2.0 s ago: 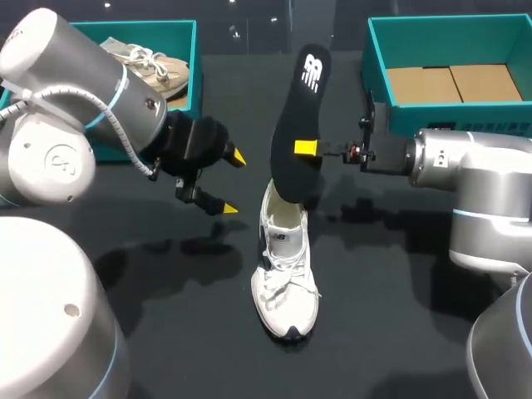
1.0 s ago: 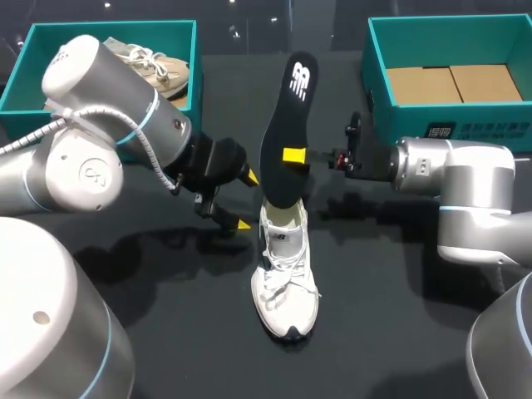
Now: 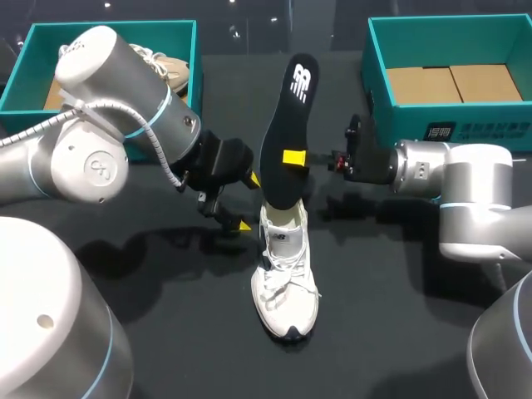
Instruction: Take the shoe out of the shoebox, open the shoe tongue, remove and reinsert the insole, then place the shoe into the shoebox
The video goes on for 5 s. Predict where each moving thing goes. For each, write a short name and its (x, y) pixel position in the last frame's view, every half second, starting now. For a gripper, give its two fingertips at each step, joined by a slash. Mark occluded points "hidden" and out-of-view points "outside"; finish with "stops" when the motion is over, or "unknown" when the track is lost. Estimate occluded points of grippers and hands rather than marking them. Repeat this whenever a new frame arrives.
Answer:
black insole: (288, 136) (287, 139) (286, 146) (285, 158) (284, 174) (284, 184) (284, 183) (283, 181) (284, 183) (285, 191) (286, 202)
robot's right gripper: (283, 157)/(283, 157) (281, 160)/(281, 160) (282, 169)/(282, 168) (280, 182)/(280, 182) (280, 202)/(280, 201) (281, 210)/(281, 210) (281, 207)/(280, 205) (279, 200)/(277, 197) (273, 186)/(271, 183) (275, 195)/(275, 195) (276, 216)/(276, 216)

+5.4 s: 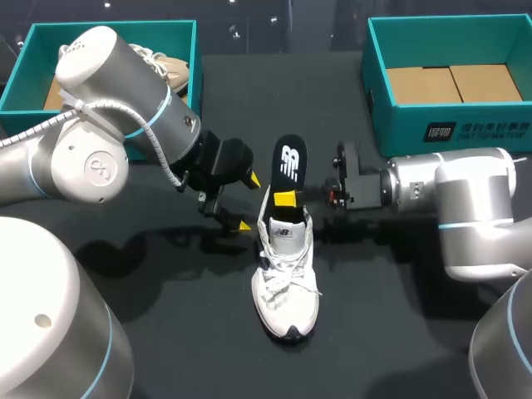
black insole: (287, 211) (286, 220) (286, 229) (285, 238) (285, 245) (284, 252) (285, 258) stops
robot's left gripper: (254, 192)/(247, 229) (254, 192)/(247, 229) (254, 192)/(247, 229) (254, 192)/(247, 229) (254, 192)/(247, 229) (254, 192)/(247, 229) (254, 192)/(247, 229) (254, 192)/(247, 229) (251, 188)/(241, 226) (223, 178)/(209, 215) (197, 159)/(177, 195)
robot's right gripper: (274, 201)/(274, 199) (277, 187)/(277, 186) (274, 212)/(275, 212) (272, 197)/(272, 195) (275, 196)/(275, 196) (270, 208)/(271, 205) (274, 196)/(275, 195) (273, 205)/(274, 205) (280, 194)/(282, 191) (308, 188)/(311, 186) (338, 172)/(339, 172)

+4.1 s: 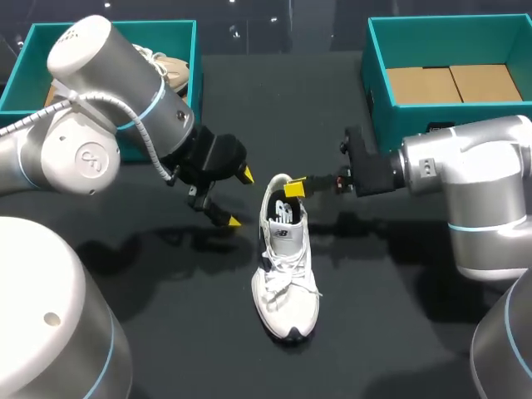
robot's left gripper: (247, 187)/(237, 225) (217, 175)/(201, 212) (190, 153)/(169, 189) (170, 140)/(143, 174) (147, 124)/(113, 154) (142, 117)/(106, 145) stops
robot's right gripper: (284, 193)/(287, 190) (314, 185)/(319, 184) (343, 170)/(344, 170) (352, 163)/(352, 163) (335, 165)/(335, 165) (323, 166)/(323, 166) (295, 175)/(295, 175) (285, 184)/(285, 184) (284, 203)/(284, 203) (287, 215)/(287, 215) (291, 214)/(291, 214)

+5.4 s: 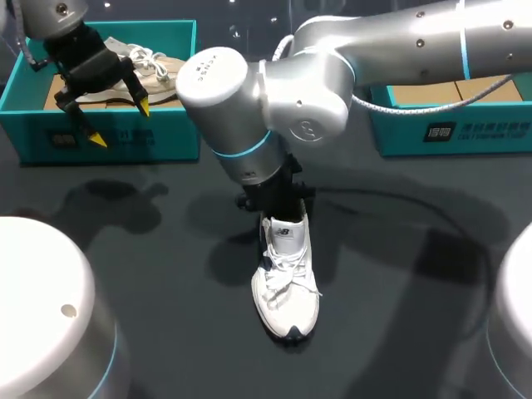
robot's right gripper: (290, 230)/(290, 230) (281, 215)/(281, 215) (284, 230)/(284, 230) (280, 220)/(281, 220) (279, 219)/(282, 218) (272, 227)/(288, 225) (266, 231)/(298, 226) (259, 233)/(304, 227) (262, 234)/(308, 228) (262, 236)/(308, 231) (261, 241)/(309, 236)

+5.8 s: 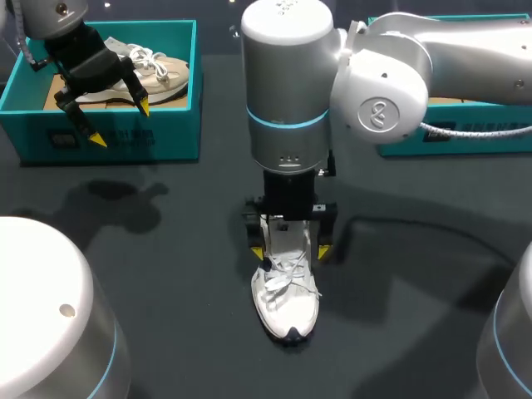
robot's right gripper: (263, 257)/(313, 256) (265, 273)/(318, 273) (283, 265)/(305, 264) (281, 241)/(295, 238) (281, 236)/(294, 234) (281, 227)/(295, 224) (279, 225)/(294, 219) (285, 208)/(310, 180) (297, 210)/(308, 171) (298, 202)/(299, 159) (293, 194)/(289, 155)

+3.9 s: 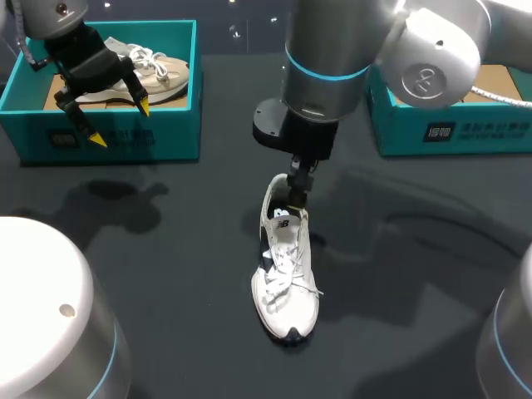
white sneaker: (285, 262) (285, 262) (285, 262) (285, 262) (285, 262) (285, 262) (285, 261) (284, 260) (284, 254) (296, 231) (308, 205)
robot's right gripper: (295, 210)/(307, 171) (299, 204)/(302, 160) (293, 193)/(290, 154) (290, 199)/(285, 162) (286, 206)/(284, 172) (284, 210)/(282, 177) (280, 210)/(279, 184) (281, 207)/(281, 192) (279, 200)/(279, 194) (293, 166)/(293, 159) (295, 154)/(295, 147)

